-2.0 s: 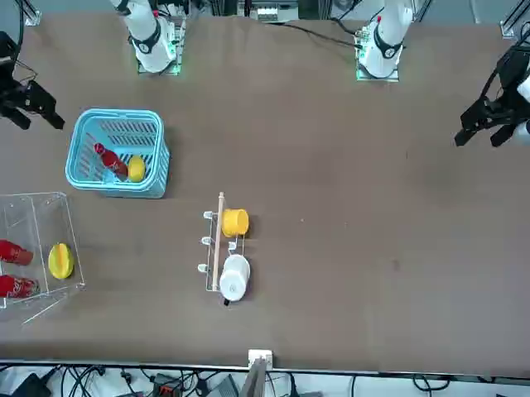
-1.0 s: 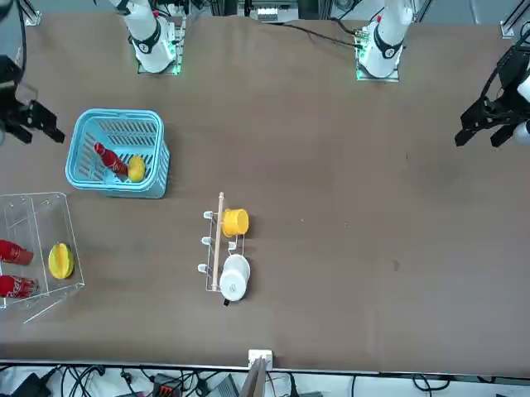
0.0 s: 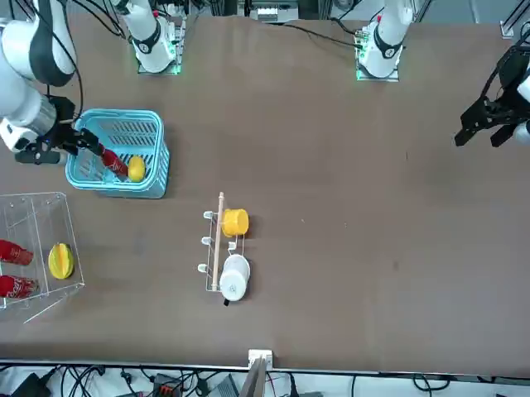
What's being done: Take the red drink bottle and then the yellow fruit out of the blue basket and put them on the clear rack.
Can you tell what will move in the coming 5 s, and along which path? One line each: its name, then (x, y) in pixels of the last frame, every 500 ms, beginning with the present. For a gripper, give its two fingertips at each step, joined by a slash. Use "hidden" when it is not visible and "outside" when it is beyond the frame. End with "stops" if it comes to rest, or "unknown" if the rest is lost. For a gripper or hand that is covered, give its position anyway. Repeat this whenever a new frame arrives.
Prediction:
red drink bottle: (113, 162) (113, 162) (113, 162) (113, 162) (113, 162) (107, 160) (85, 153) (64, 146) (33, 153) (16, 163) (10, 177)
left gripper: (102, 153)/(75, 154) (107, 152)/(84, 153) (110, 152)/(88, 152) (111, 152)/(92, 153) (111, 152)/(96, 154) (104, 150)/(93, 151) (80, 139)/(68, 141) (55, 129)/(42, 131) (25, 134)/(11, 137) outside outside

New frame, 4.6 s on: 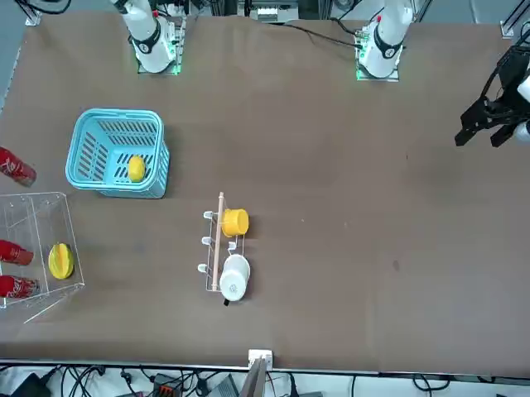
red drink bottle: (13, 166) (9, 181) (5, 196) (4, 204) (6, 205) (7, 206) stops

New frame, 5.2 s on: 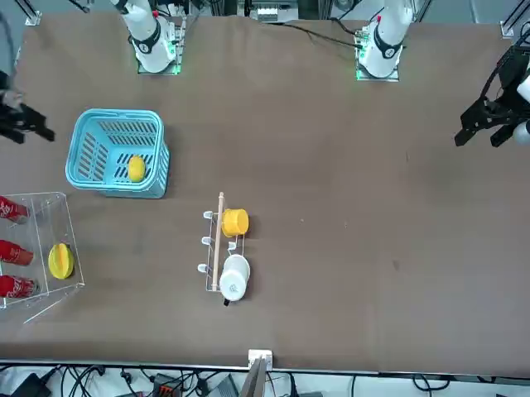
yellow lemon: (137, 169) (137, 169) (137, 169) (137, 169) (137, 169) (137, 169) (137, 169) (137, 169) (137, 170) (131, 169) (114, 162)
left gripper: (52, 138)/(22, 141) (99, 136)/(72, 138) (123, 136)/(99, 138) (132, 143)/(109, 146) (137, 152)/(115, 154) (141, 160)/(121, 162) (143, 165)/(125, 167) (145, 167)/(127, 170) (147, 170)/(128, 172) (143, 170)/(121, 172) (127, 161)/(104, 163)

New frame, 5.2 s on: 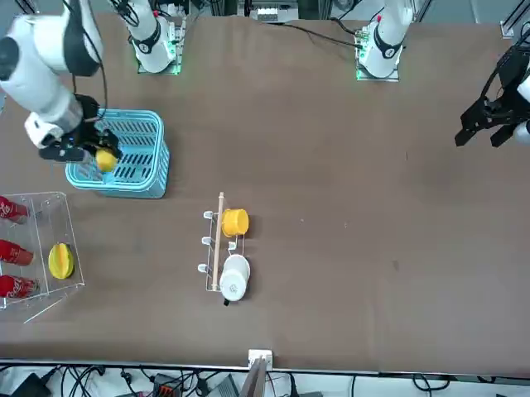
yellow lemon: (105, 159) (68, 166) (46, 187) (42, 209) (49, 216) (54, 219) stops
left gripper: (119, 156)/(95, 158) (82, 161)/(57, 163) (61, 179)/(34, 184) (57, 201)/(31, 208) (61, 207)/(39, 218) (65, 210)/(45, 222) (66, 210)/(46, 224) (67, 210)/(46, 224) (67, 211)/(46, 225) (67, 210)/(46, 226) (63, 210)/(39, 227)

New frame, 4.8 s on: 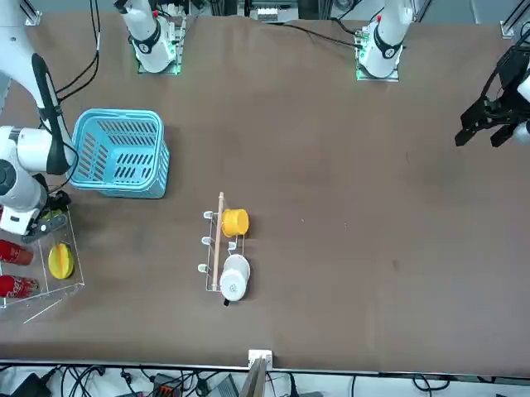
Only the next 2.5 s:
left gripper: (68, 209)/(45, 227) (59, 212)/(34, 227) (51, 209)/(20, 215) (50, 179)/(17, 181) (50, 135)/(15, 134) (56, 111)/(21, 110)

